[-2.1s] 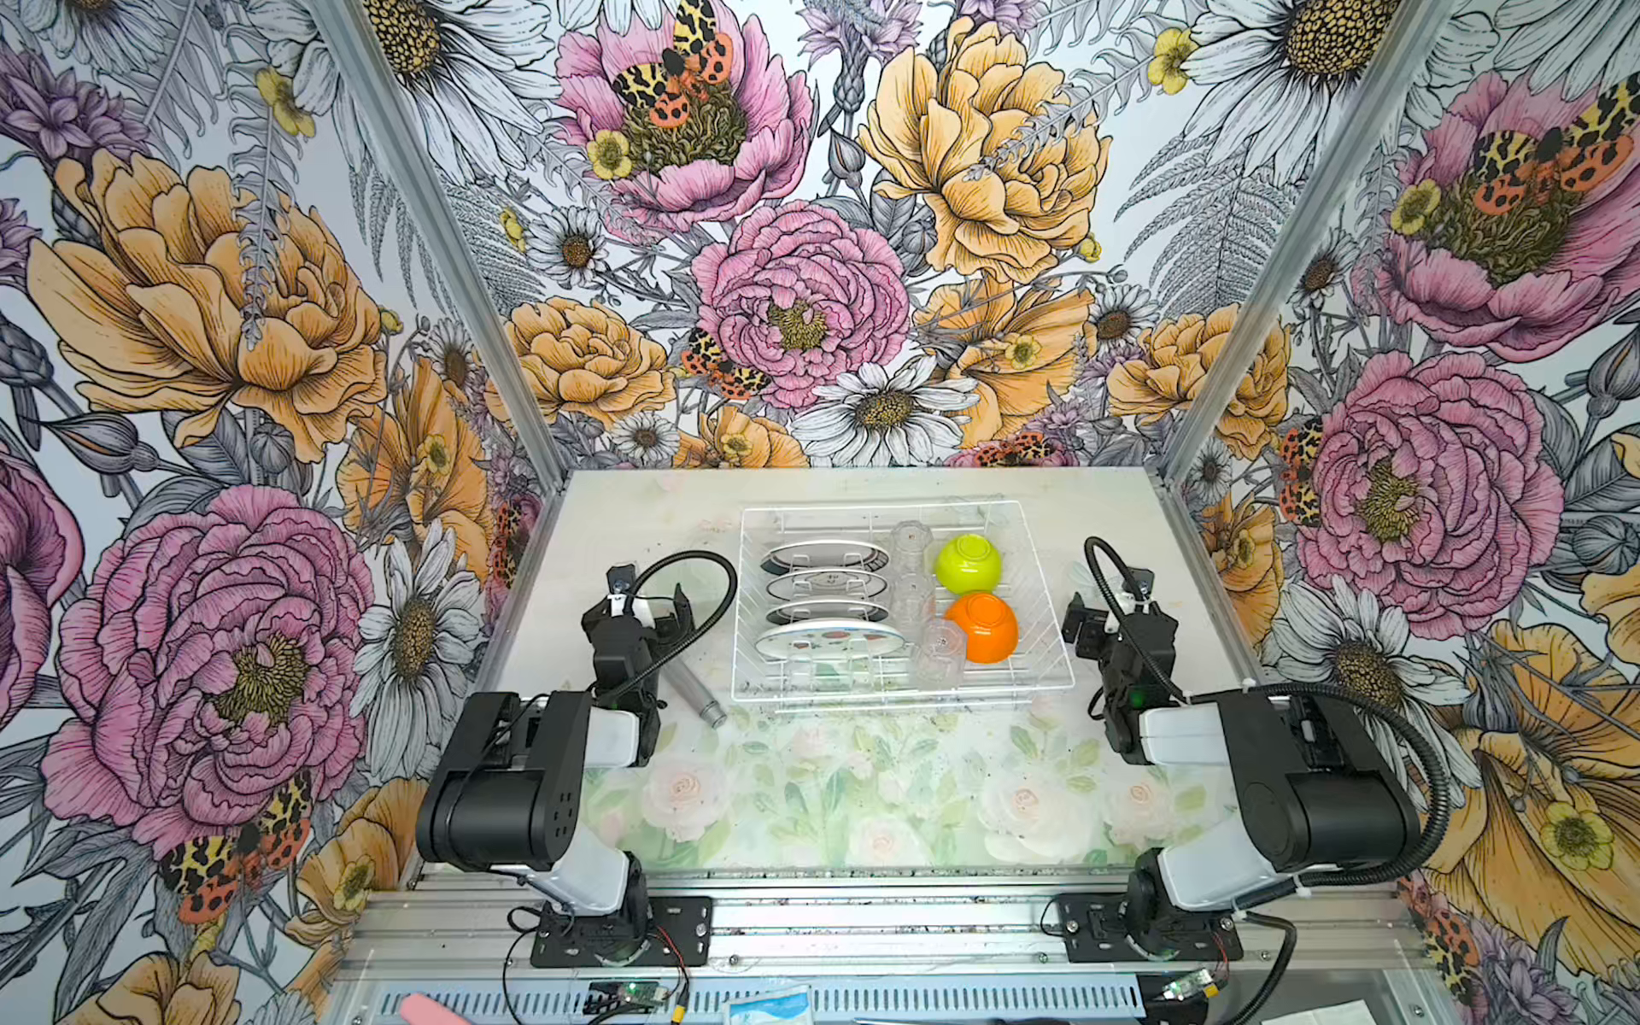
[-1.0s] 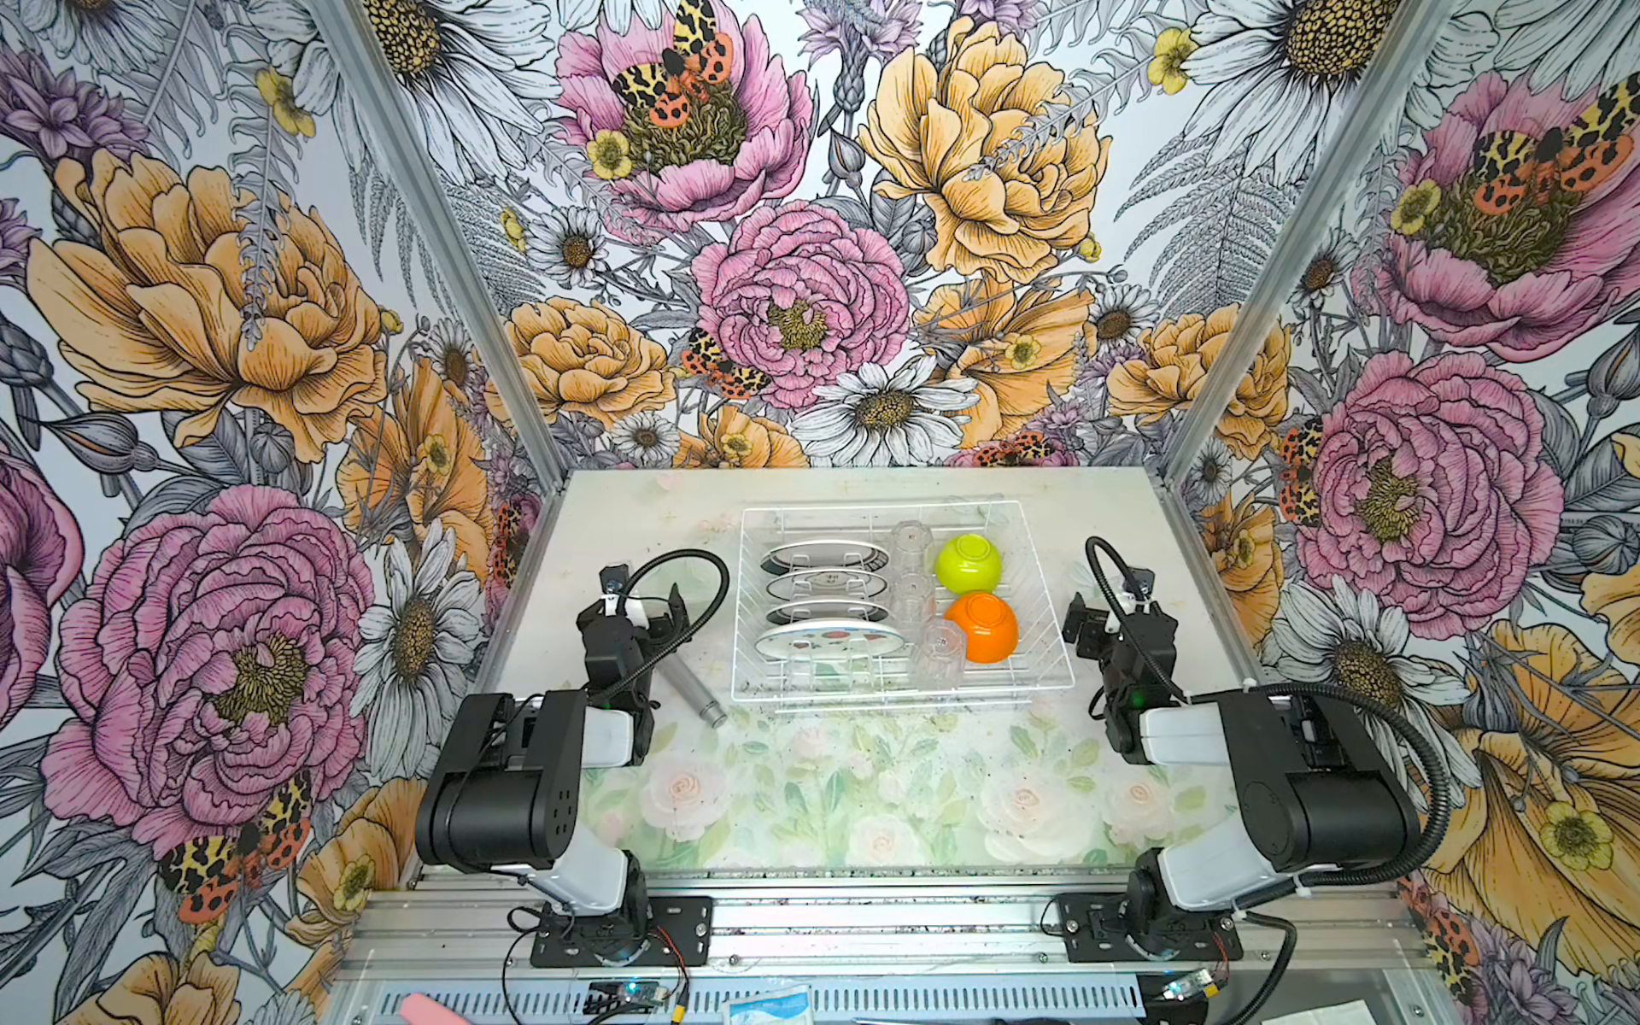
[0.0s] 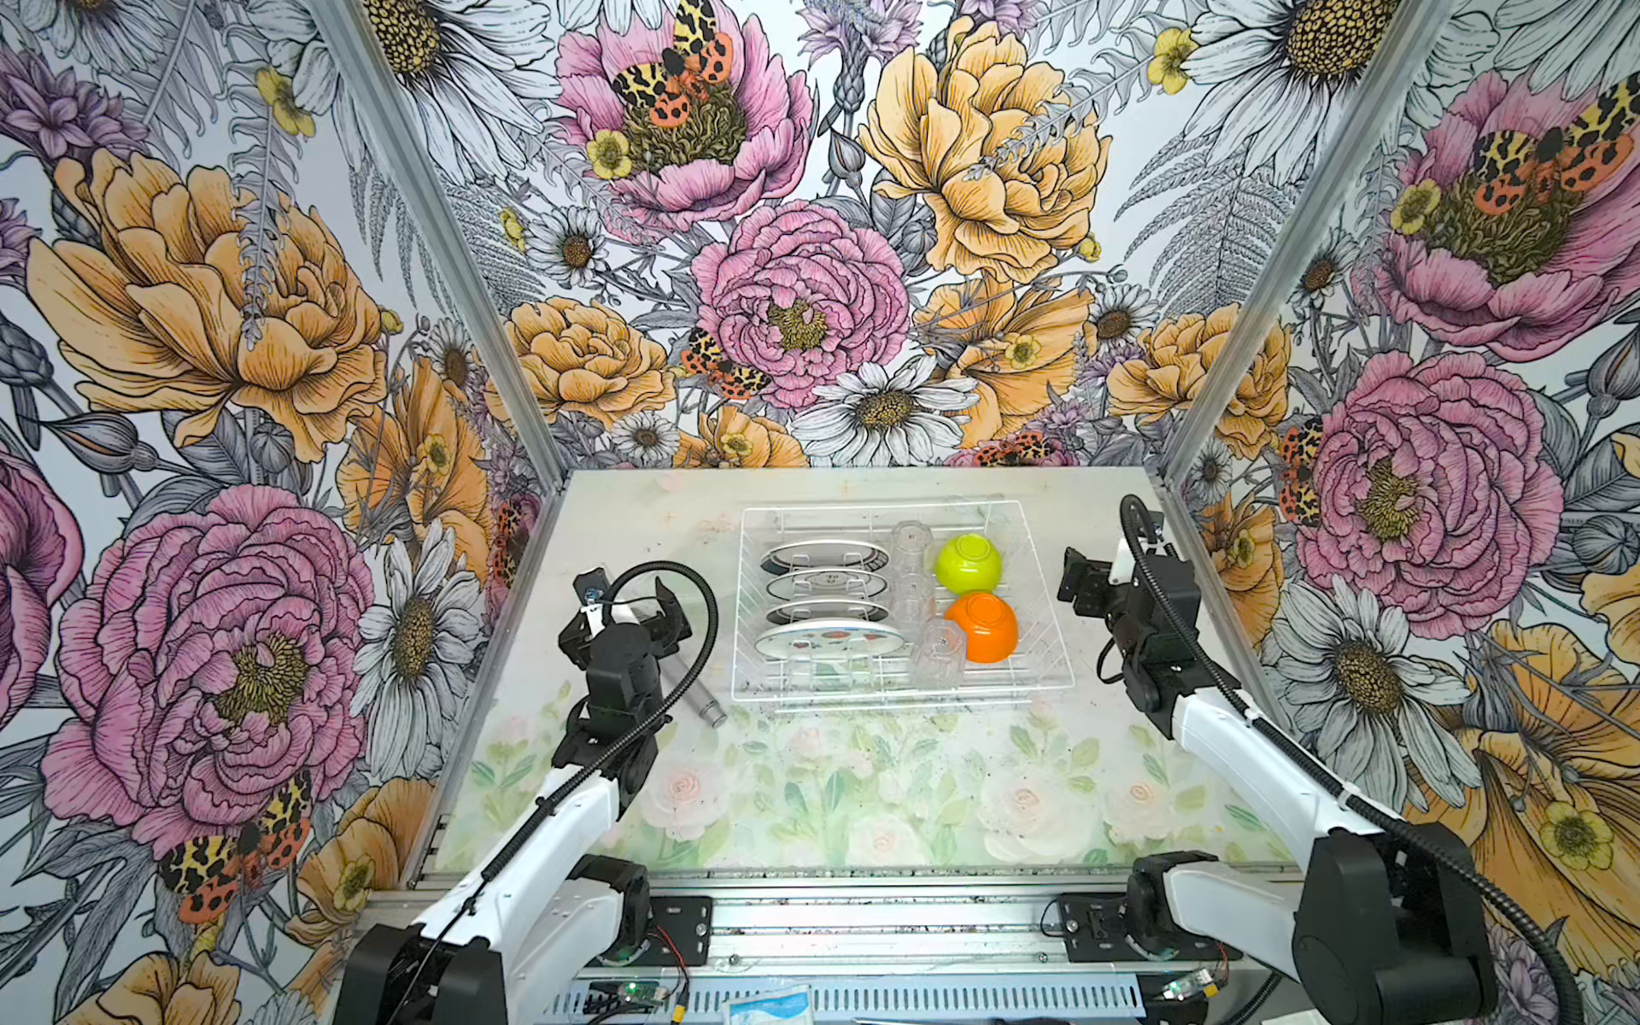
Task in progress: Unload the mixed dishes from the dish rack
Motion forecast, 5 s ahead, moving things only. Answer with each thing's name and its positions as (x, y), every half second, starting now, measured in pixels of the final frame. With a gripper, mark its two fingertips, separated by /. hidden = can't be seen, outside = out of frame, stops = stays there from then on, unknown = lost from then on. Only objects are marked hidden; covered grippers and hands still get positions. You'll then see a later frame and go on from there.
left gripper: (582, 607)/(661, 582) (627, 596)/(692, 577) (674, 590)/(726, 578) (723, 607)/(766, 596) (772, 623)/(806, 614) (810, 635)/(839, 625) (826, 641)/(858, 625) (833, 648)/(869, 625) (837, 654)/(874, 620) (835, 659)/(874, 620) (822, 667)/(857, 634)
right gripper: (1069, 548)/(1061, 597) (982, 585)/(994, 630) (914, 616)/(942, 657) (920, 622)/(951, 665) (926, 627)/(961, 672) (933, 632)/(969, 679) (942, 633)/(977, 679) (951, 628)/(984, 674) (959, 624)/(988, 671) stops

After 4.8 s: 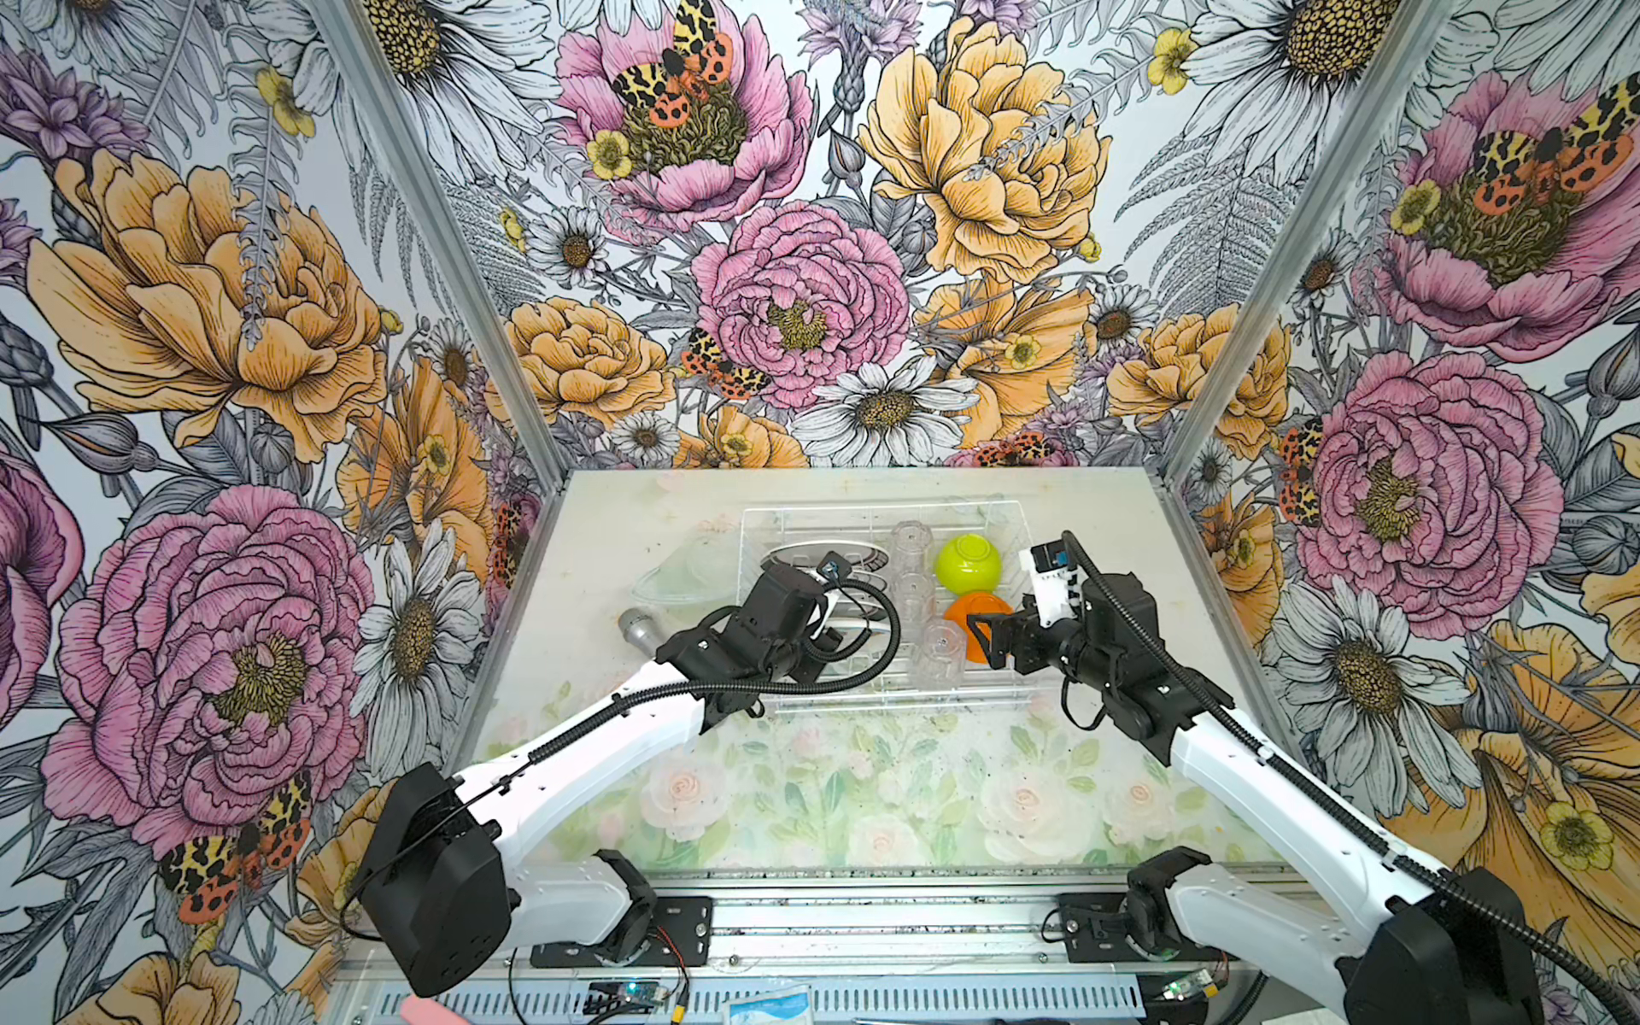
white watermelon-pattern plate: (830, 641) (848, 641) (848, 638) (833, 621) (834, 601) (850, 591) (860, 571) (874, 551) (887, 505) (902, 503) (900, 499)
left gripper: (830, 664)/(871, 628) (810, 671)/(835, 643) (799, 664)/(812, 653) (782, 657)/(793, 649) (785, 640)/(795, 634) (793, 623)/(801, 618) (801, 603)/(809, 598) (812, 582)/(820, 577) (828, 546)/(835, 541) (845, 546)/(850, 541) (845, 540)/(852, 530)
right gripper: (966, 618)/(994, 666) (974, 620)/(999, 669) (974, 623)/(999, 671) (974, 625)/(999, 674) (968, 623)/(995, 672) (958, 612)/(988, 659) (949, 598)/(981, 644) (940, 579)/(971, 623) (935, 541)/(961, 582) (931, 500)/(959, 543) (935, 492)/(953, 519)

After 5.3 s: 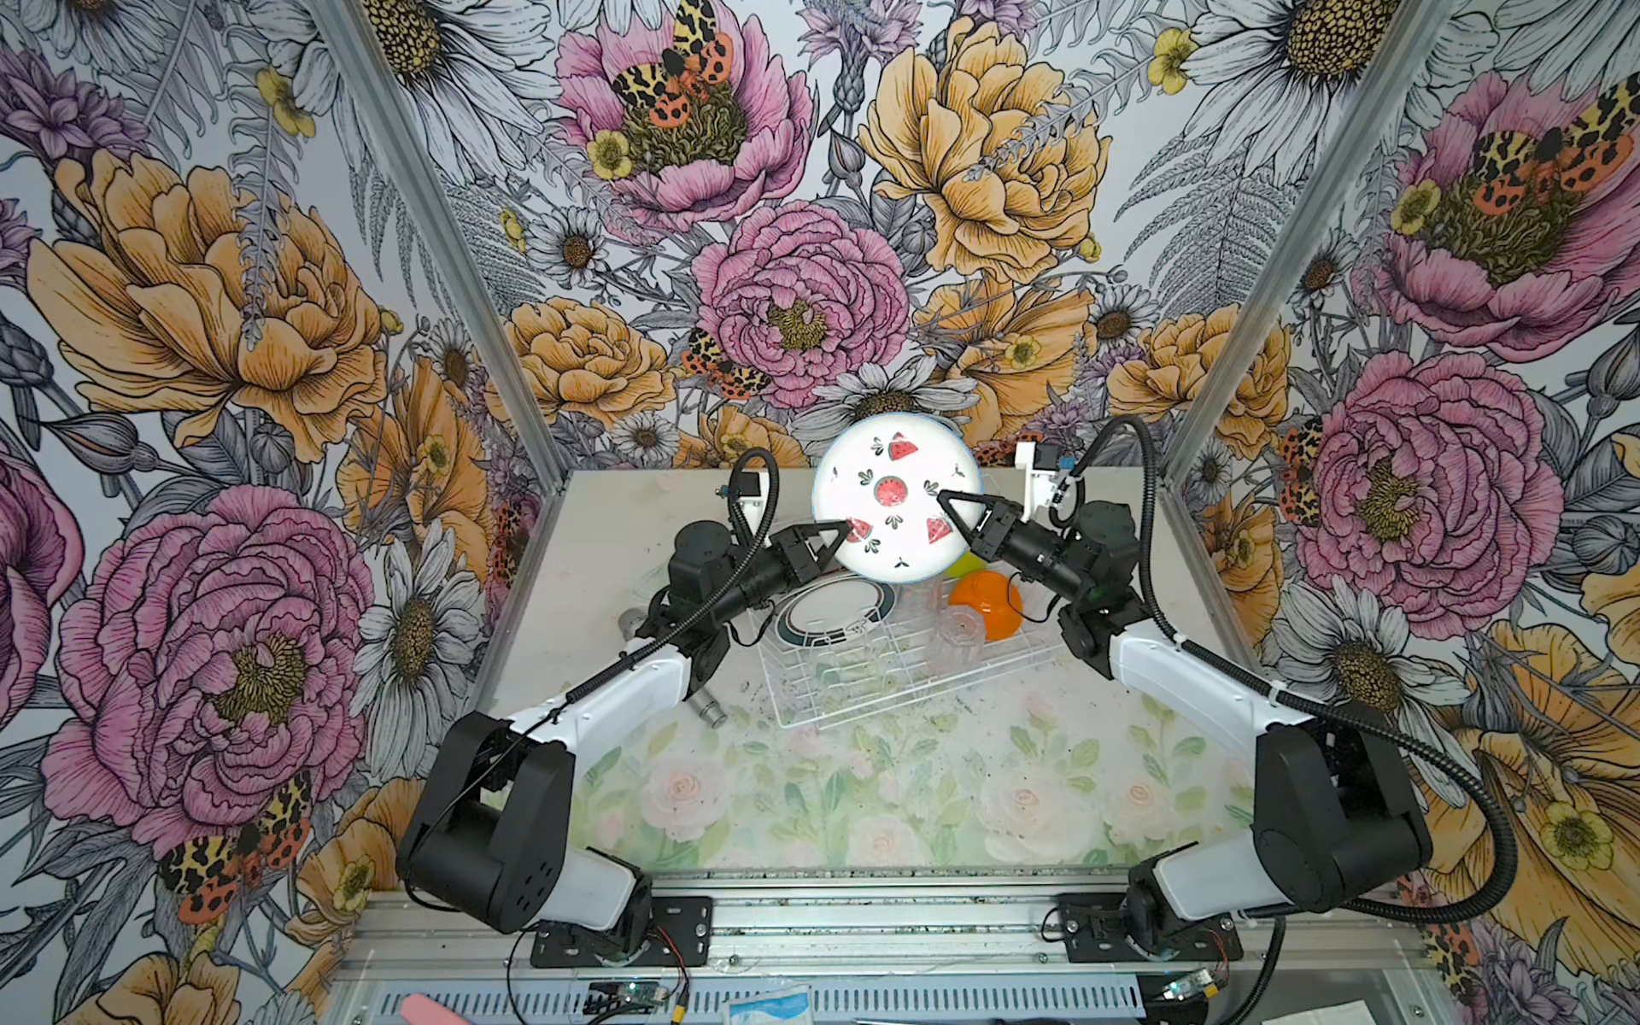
white watermelon-pattern plate: (897, 497) (939, 501) (1012, 520) (1107, 551) (1156, 584) (1138, 604) (1127, 605) (1119, 614) stops
white plate with green rim: (835, 610) (835, 610) (835, 610) (835, 610) (835, 610) (835, 610) (835, 610) (835, 610) (835, 610) (829, 610) (798, 616)
white wire dish rack: (902, 602) (902, 602) (902, 602) (902, 602) (902, 602) (902, 602) (902, 602) (902, 602) (902, 602) (892, 606) (867, 613)
orange bowl: (984, 605) (984, 605) (984, 605) (984, 605) (984, 605) (984, 605) (984, 605) (984, 605) (984, 605) (974, 610) (951, 618)
left gripper: (843, 536)/(851, 523) (827, 550)/(845, 512) (819, 563)/(842, 514) (818, 575)/(841, 524) (817, 582)/(840, 530) (817, 582)/(840, 530) (817, 584)/(840, 534) (817, 587)/(840, 538) (815, 587)/(838, 536) (803, 589)/(823, 537) (793, 595)/(811, 544)
right gripper: (938, 492)/(948, 507) (976, 497)/(985, 511) (1046, 524)/(1050, 538) (1135, 565)/(1134, 580) (1181, 603)/(1176, 617) (1165, 619)/(1161, 632) (1155, 618)/(1152, 630) (1152, 609)/(1141, 627) (1135, 578)/(1111, 611) (1082, 561)/(1060, 595) (1039, 566)/(1022, 599)

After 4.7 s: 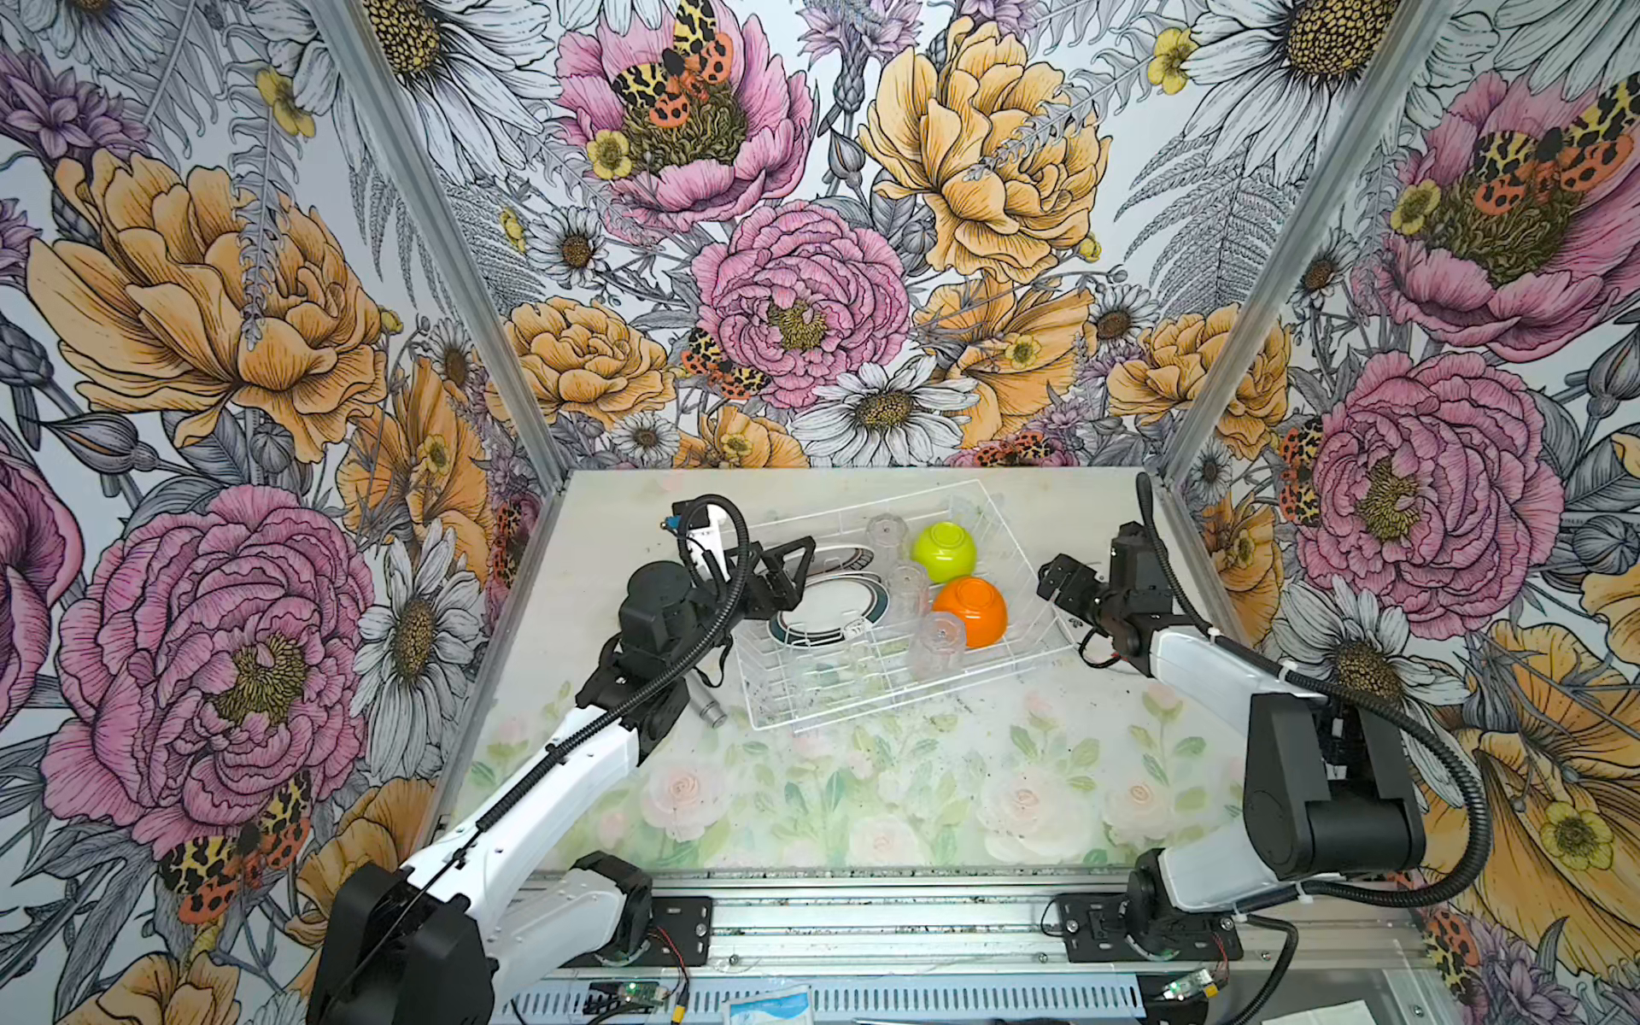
white plate with green rim: (825, 610) (789, 618) (789, 618) (789, 618) (791, 618) (796, 618) (799, 618) (799, 618) (799, 618) (792, 618) (782, 602)
left gripper: (797, 589)/(815, 538) (789, 605)/(805, 555) (775, 638)/(786, 595) (771, 638)/(785, 596) (769, 638)/(783, 599) (772, 633)/(789, 593) (776, 628)/(802, 584) (779, 626)/(816, 577) (779, 630)/(820, 594) (771, 633)/(789, 615) (761, 618)/(774, 607)
right gripper: (1058, 556)/(1038, 589) (1030, 569)/(1020, 604) (1018, 575)/(1032, 614) (1010, 591)/(1031, 633) (1007, 606)/(1032, 650) (1015, 611)/(1039, 658) stops

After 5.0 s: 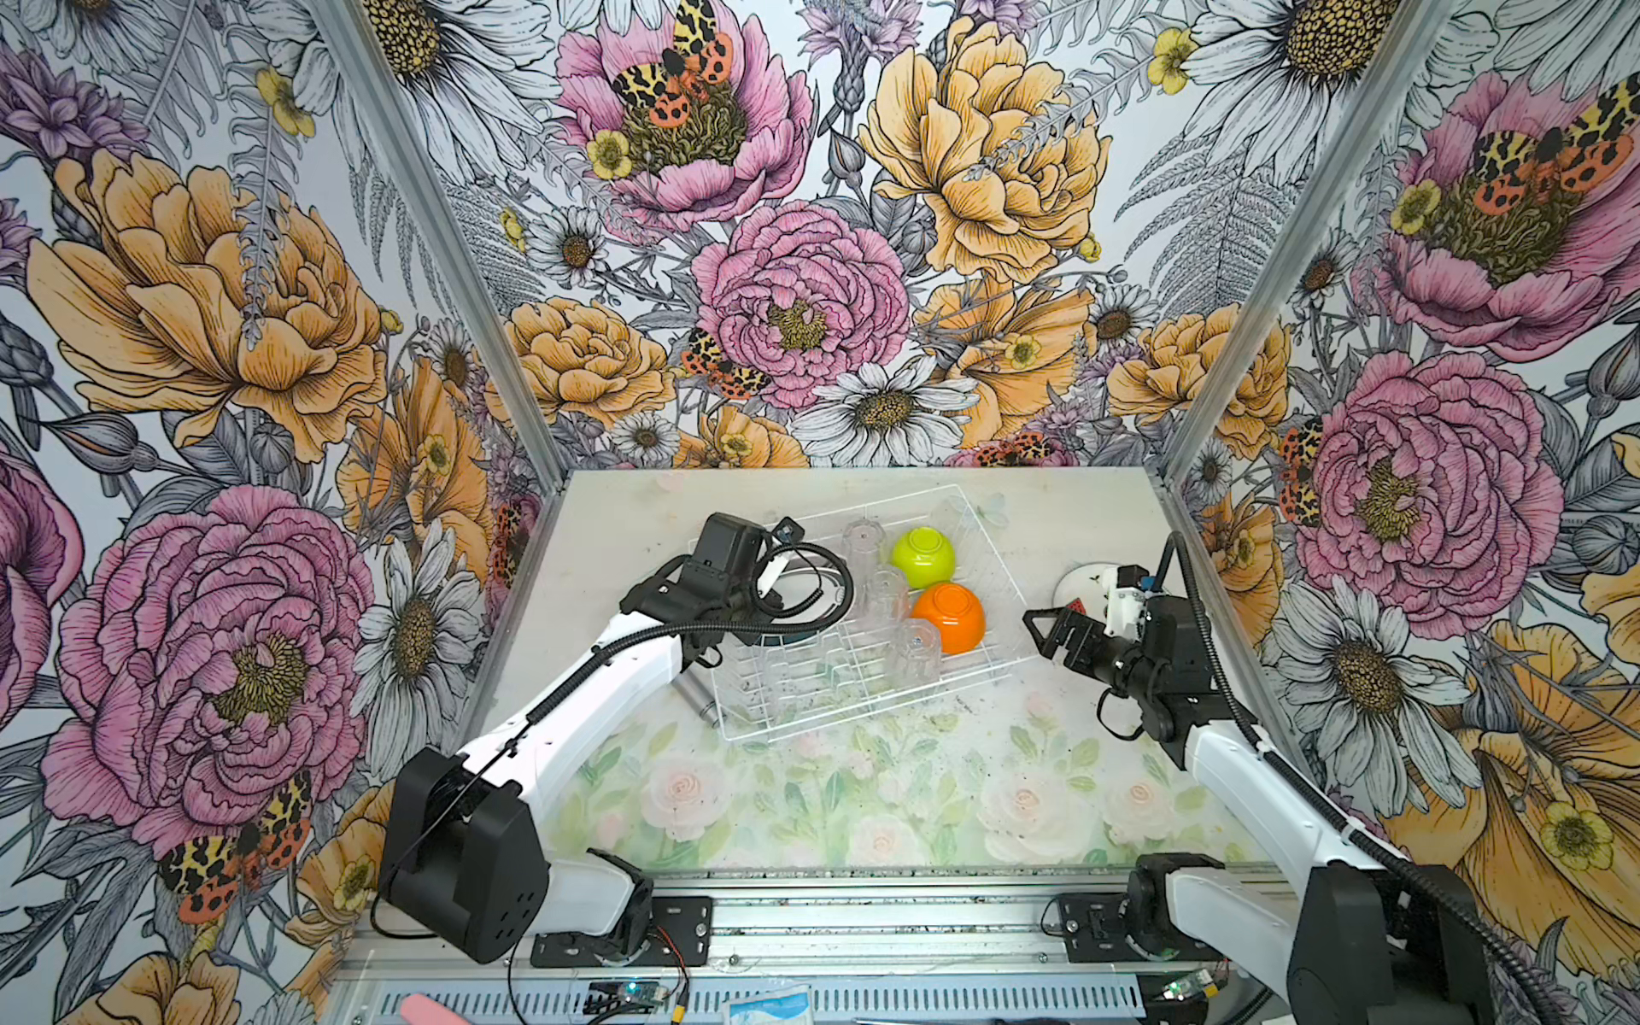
white plate with green rim: (782, 602) (791, 583) (784, 569) (787, 520) (794, 497) (822, 491) (862, 483) (884, 484) (887, 481) (887, 477) (884, 492)
left gripper: (761, 618)/(774, 607) (759, 601)/(769, 590) (751, 587)/(761, 577) (741, 559)/(746, 546) (746, 543)/(753, 533) (776, 539)/(783, 529) (818, 532)/(824, 524) (840, 532)/(845, 525) (844, 532)/(849, 524) (846, 530)/(851, 523) (853, 543)/(869, 512)
right gripper: (1022, 612)/(1045, 656) (1020, 612)/(1043, 656) (1020, 612)/(1043, 656) (1020, 610)/(1043, 653) (1004, 587)/(1033, 635) (953, 557)/(984, 606) (923, 535)/(947, 581) (909, 524)/(930, 566) (914, 512)/(929, 544) (922, 500)/(930, 520) (917, 510)/(925, 523)

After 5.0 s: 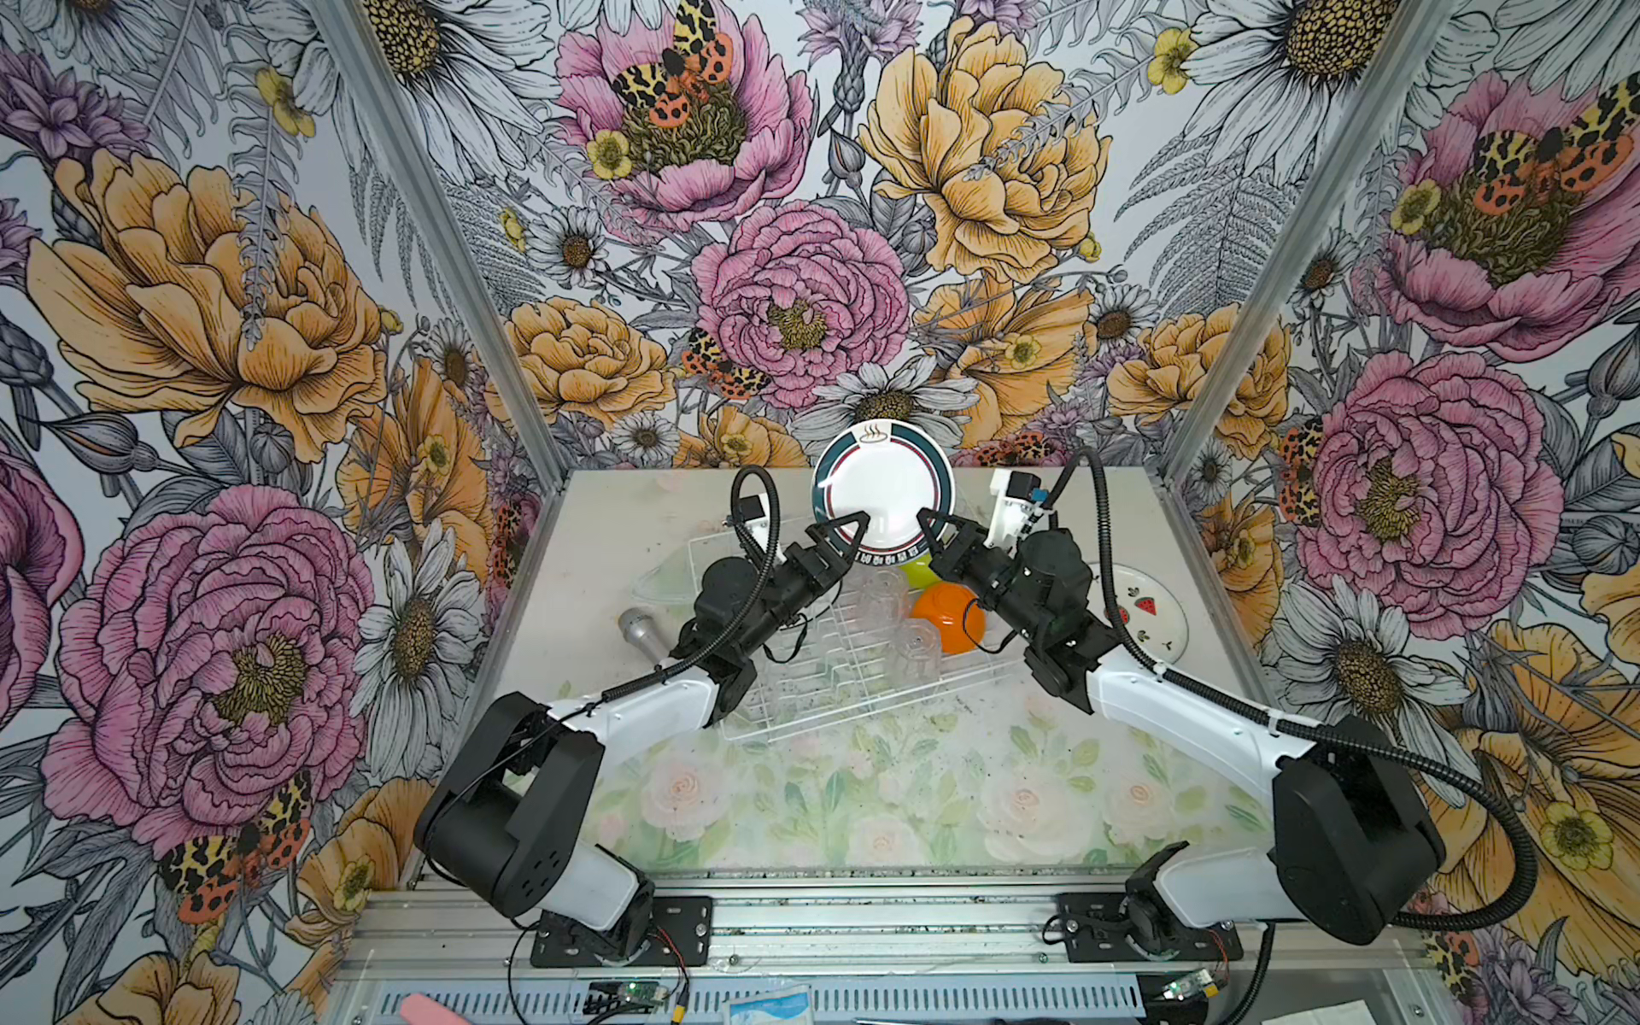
white plate with green rim: (884, 492) (894, 484) (987, 479) (1104, 537) (1131, 598) (1123, 614) stops
left gripper: (853, 543)/(869, 512) (853, 546)/(866, 515) (843, 566)/(864, 518) (840, 572)/(862, 521) (841, 574)/(864, 523) (844, 576)/(865, 523) (847, 578)/(868, 524) (851, 582)/(871, 528) (858, 571)/(879, 518) (846, 556)/(866, 501) (837, 558)/(857, 501)
right gripper: (917, 510)/(925, 523) (930, 505)/(938, 518) (1017, 505)/(1020, 518) (1129, 569)/(1123, 582) (1154, 626)/(1143, 639) (1144, 644)/(1134, 655) (1140, 646)/(1130, 657) (1143, 635)/(1133, 646) (1143, 633)/(1133, 643) (1141, 624)/(1128, 637) (1146, 606)/(1130, 625)

